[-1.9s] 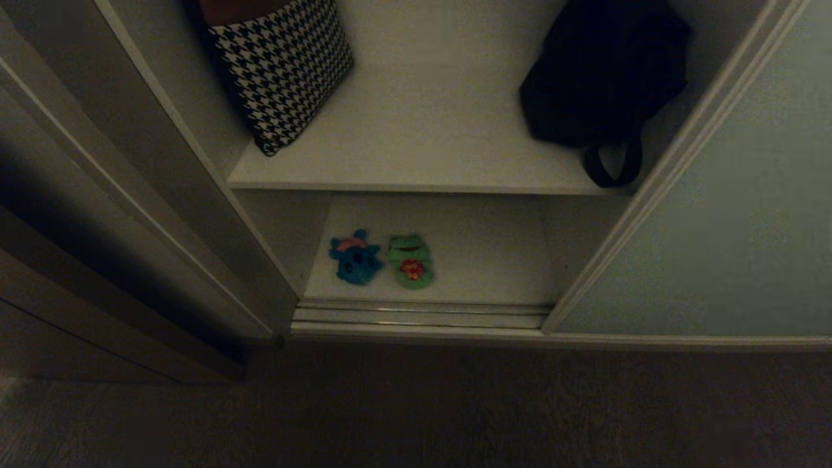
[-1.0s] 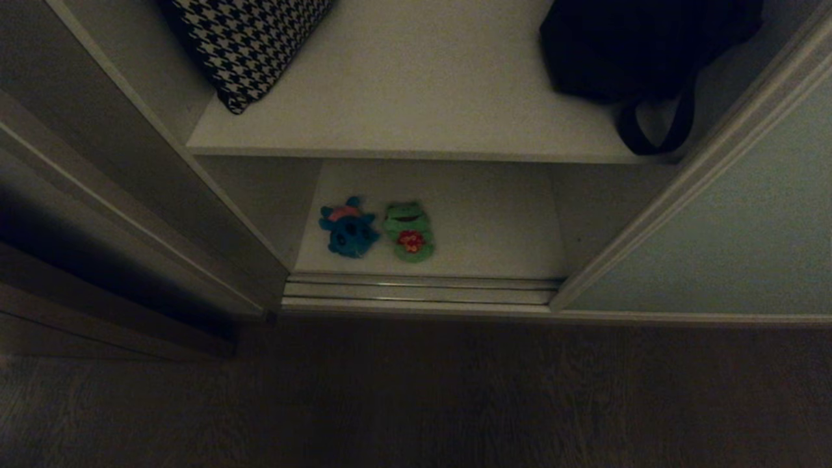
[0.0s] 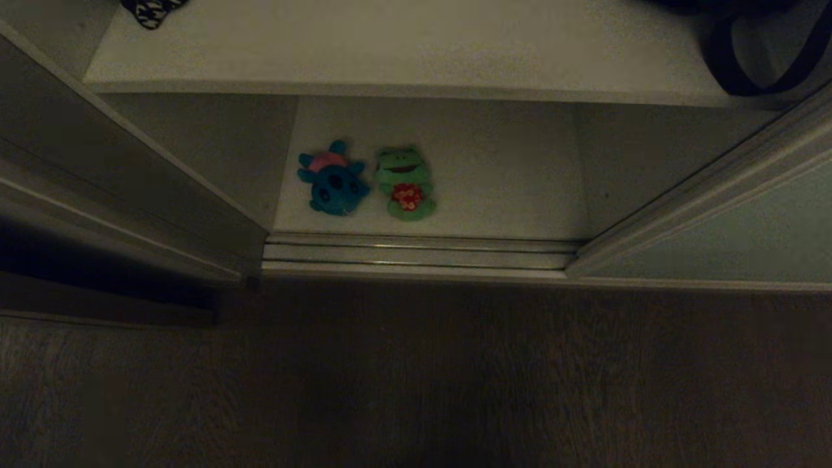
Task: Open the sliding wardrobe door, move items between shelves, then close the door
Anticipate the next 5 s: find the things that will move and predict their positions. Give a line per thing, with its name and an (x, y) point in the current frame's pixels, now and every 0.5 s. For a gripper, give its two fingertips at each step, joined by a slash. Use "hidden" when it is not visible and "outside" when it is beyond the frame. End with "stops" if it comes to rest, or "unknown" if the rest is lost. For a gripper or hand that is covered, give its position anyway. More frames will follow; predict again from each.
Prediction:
blue plush toy with pink shorts: (333, 179) (321, 153) (307, 121) (304, 116) (302, 112) (302, 112) (302, 112) (302, 112) (302, 111) (303, 109) (301, 104)
green frog plush toy: (404, 182) (401, 155) (398, 122) (397, 118) stops
robot's left gripper: outside outside outside outside outside (194, 319)/(195, 319) (256, 221)/(270, 217) (250, 177)/(285, 163) (259, 158)/(300, 142) (274, 152)/(313, 132) (286, 140)/(308, 126)

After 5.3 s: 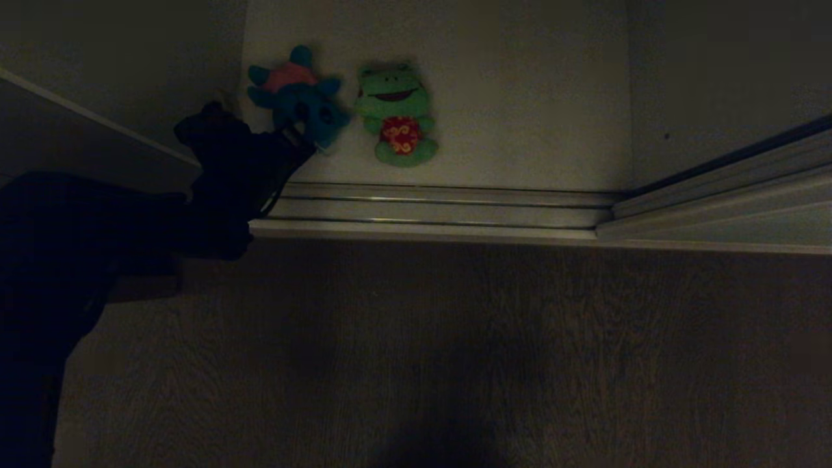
blue plush toy with pink shorts: (298, 103) (300, 122) (246, 186) (125, 336) (19, 436) (28, 439) (43, 434) stops
green frog plush toy: (397, 113) (397, 113) (397, 113) (397, 113) (397, 113) (397, 113) (397, 113) (397, 113) (399, 133) (402, 157) (405, 181)
robot's left gripper: (294, 131)/(297, 129) (290, 143)/(293, 141) (243, 184)/(248, 183) (94, 358)/(101, 358) outside outside outside stops

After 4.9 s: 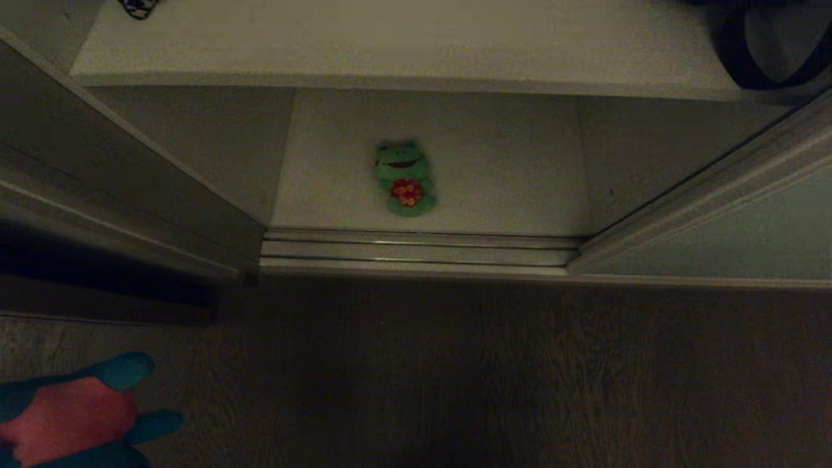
blue plush toy with pink shorts: (46, 433) (46, 433) (46, 433) (46, 433) (46, 433) (39, 413) (26, 369) (13, 326) (94, 187) (265, 93) (347, 143)
green frog plush toy: (404, 178) (407, 203) (408, 228) (410, 249) (410, 257) (411, 267) (411, 279) (411, 291) stops
robot's left gripper: outside outside outside outside outside outside outside outside outside (262, 116)/(267, 116) (326, 157)/(330, 157)

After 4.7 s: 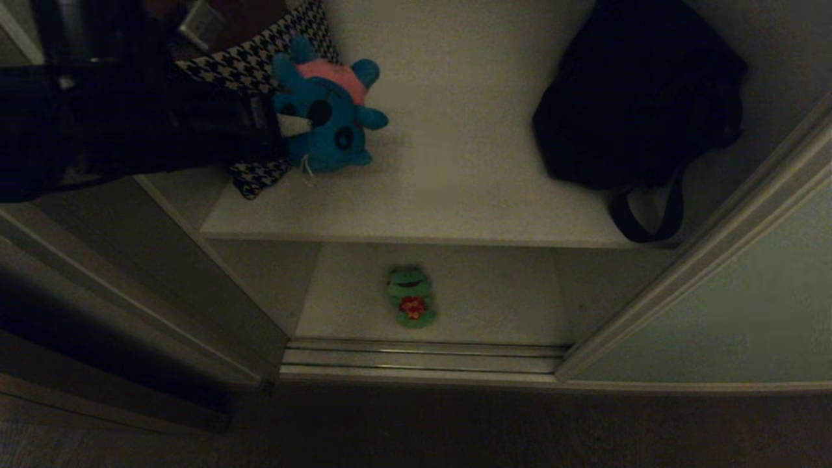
blue plush toy with pink shorts: (324, 110) (353, 151) (356, 154) (354, 154) (339, 155) (341, 157) (341, 157) (341, 157) (342, 154) (349, 126) (351, 111)
green frog plush toy: (411, 296) (411, 296) (411, 296) (411, 296) (411, 296) (411, 296) (411, 296) (411, 296) (411, 293) (411, 267) (411, 254)
robot's left gripper: (298, 129)/(302, 129) (331, 166)/(335, 166) (328, 160)/(347, 158) (308, 134)/(351, 133) (270, 76)/(311, 78) (105, 59)/(107, 59) outside outside stops

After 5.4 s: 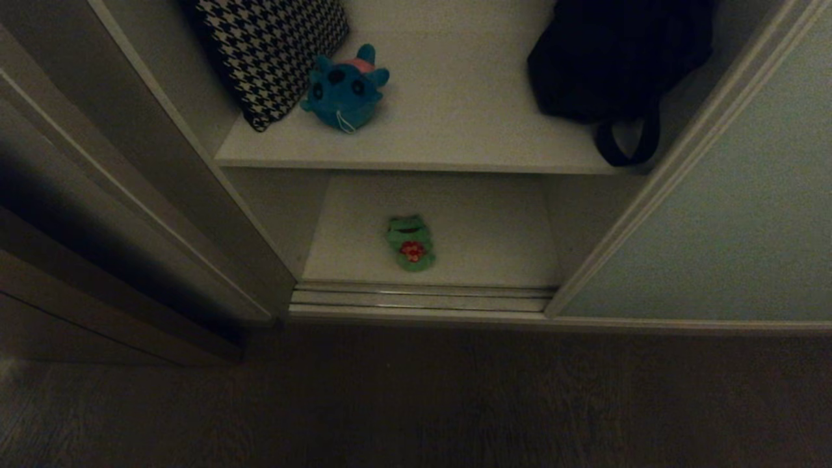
blue plush toy with pink shorts: (345, 91) (329, 46) (302, 9) (291, 1) hidden hidden hidden hidden hidden hidden hidden
green frog plush toy: (411, 243) (410, 220) (407, 195) (405, 168) (402, 139) (401, 128) stops
robot's left gripper: outside outside outside outside outside outside outside (193, 346)/(194, 345) (300, 244)/(301, 244) (343, 201)/(357, 196) (362, 180)/(391, 161)

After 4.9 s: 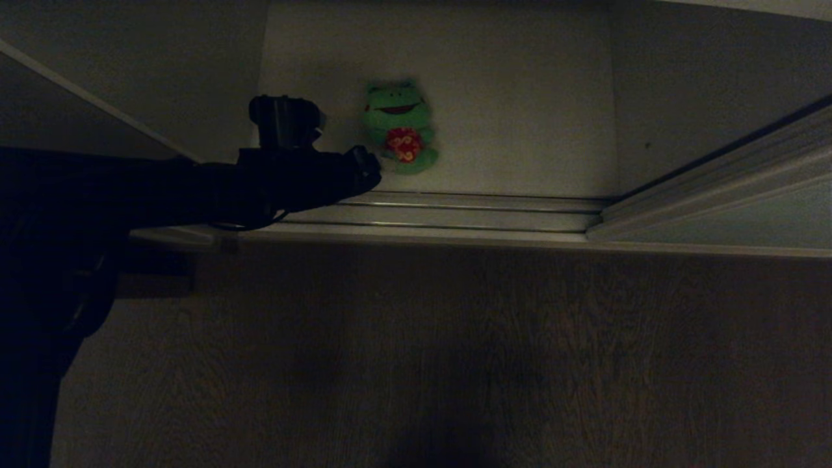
green frog plush toy: (400, 127) (400, 127) (401, 127) (402, 127) (395, 126) (378, 119) (341, 129) (227, 168) (56, 302) (45, 427) (63, 421)
robot's left gripper: (360, 182)/(389, 165) (369, 175)/(402, 152) (378, 172)/(412, 149) (390, 166)/(410, 160) (399, 165)/(399, 165) (386, 158)/(386, 158) (349, 167)/(350, 166) (224, 211)/(226, 211) outside outside outside

